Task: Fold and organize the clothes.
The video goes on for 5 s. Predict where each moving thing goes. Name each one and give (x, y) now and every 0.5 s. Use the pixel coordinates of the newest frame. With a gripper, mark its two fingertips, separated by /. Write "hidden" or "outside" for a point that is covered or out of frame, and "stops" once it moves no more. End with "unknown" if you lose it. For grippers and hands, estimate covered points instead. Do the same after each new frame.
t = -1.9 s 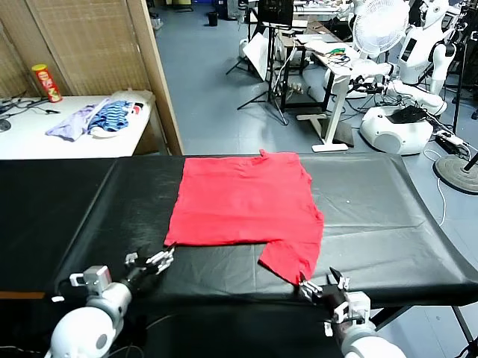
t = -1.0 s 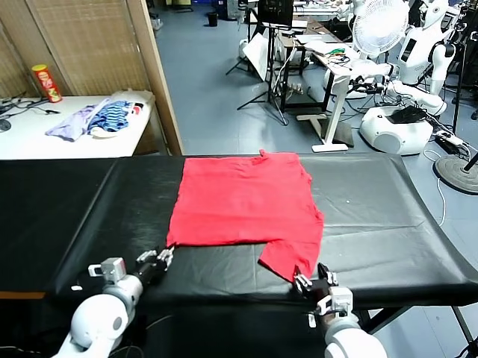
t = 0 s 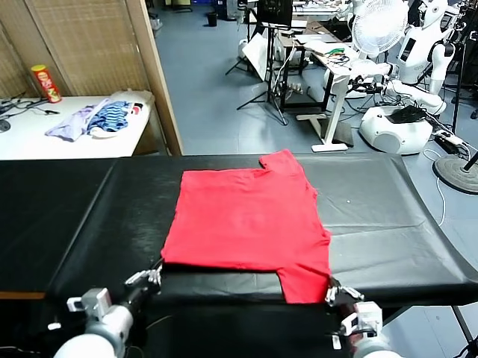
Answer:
red T-shirt: (252, 223) (251, 212) (249, 208) (248, 205) (247, 205) (246, 207) (241, 218) (238, 224) (236, 228) stops
robot's left gripper: (166, 261)/(168, 261) (166, 232)/(168, 232) (165, 223)/(168, 223) (155, 232)/(180, 232) (163, 244)/(183, 243) (162, 244)/(165, 244) (152, 261)/(155, 261) (139, 282)/(153, 285) (119, 245)/(151, 247) (152, 197)/(177, 196) (161, 192)/(183, 190)
robot's right gripper: (319, 253)/(317, 254) (312, 213)/(310, 213) (310, 211)/(301, 212) (328, 228)/(300, 233) (318, 235)/(307, 237) (317, 240)/(314, 240) (316, 262)/(314, 262) (331, 265)/(303, 272) (332, 202)/(304, 207) (309, 175)/(285, 178) (298, 177)/(275, 179)

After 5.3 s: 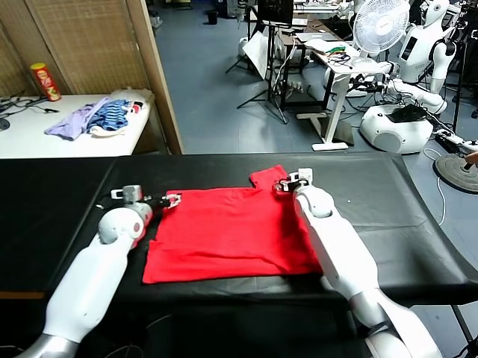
red T-shirt: (235, 230) (236, 230) (235, 230) (234, 234) (234, 244) (233, 248) stops
robot's left gripper: (161, 195)/(183, 193) (173, 193)/(175, 193) (164, 186)/(165, 186) (151, 201)/(153, 201) (147, 230)/(149, 231) (139, 240)/(158, 244) (149, 224)/(174, 223) (160, 222)/(176, 221) (160, 221)/(162, 221) (159, 222)/(178, 219) (166, 220)/(169, 219)
robot's right gripper: (293, 180)/(274, 181) (284, 180)/(282, 180) (289, 171)/(288, 171) (301, 197)/(299, 198) (300, 229)/(298, 229) (321, 210)/(296, 215) (307, 210)/(282, 212) (294, 212)/(284, 213) (294, 215)/(291, 215) stops

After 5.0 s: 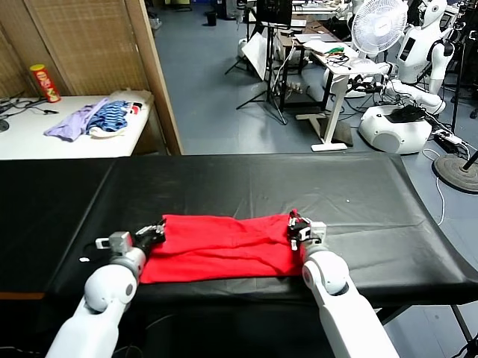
red T-shirt: (231, 248) (231, 246) (230, 247) (230, 247) (229, 247) (218, 245) (208, 243) (203, 243) stops
robot's left gripper: (166, 220)/(169, 219) (155, 221)/(158, 221) (145, 221)/(165, 221) (145, 244)/(170, 241) (164, 249)/(167, 248) (105, 236)/(108, 236) (153, 228)/(156, 228) (219, 231)/(222, 231) (224, 236)/(238, 235) (183, 228)/(208, 225) (163, 236)/(187, 230)
robot's right gripper: (292, 214)/(289, 214) (298, 213)/(295, 213) (312, 212)/(290, 212) (313, 209)/(286, 211) (312, 206)/(284, 209) (317, 208)/(288, 210) (321, 215)/(292, 216) (322, 218)/(293, 219) (304, 213)/(276, 217) (251, 218)/(226, 230) (251, 219)/(225, 230)

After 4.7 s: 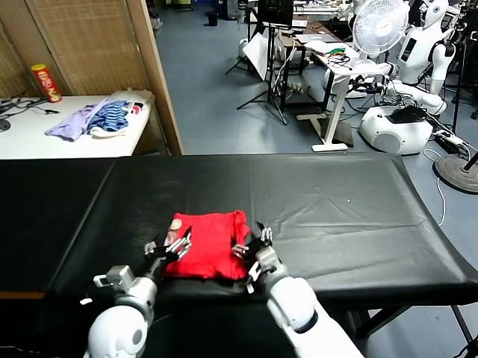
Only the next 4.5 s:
red T-shirt: (205, 245) (205, 245) (206, 245) (184, 242) (130, 232) (166, 238) (200, 246) (209, 244) (219, 241) (222, 241)
robot's left gripper: (169, 233)/(195, 229) (163, 239)/(184, 230) (172, 244)/(181, 237) (158, 238)/(161, 237) (96, 214)/(99, 215) (176, 223)/(179, 223) (224, 217)/(244, 221) (202, 218)/(230, 223) (190, 224)/(219, 228) (159, 240)/(189, 241)
robot's right gripper: (252, 225)/(228, 238) (256, 214)/(228, 223) (274, 206)/(245, 211) (299, 215)/(270, 219) (303, 215)/(273, 218) (302, 219)/(273, 223) (271, 236)/(244, 242) (245, 242)/(230, 245) (255, 222)/(248, 225) (297, 225)/(267, 236)

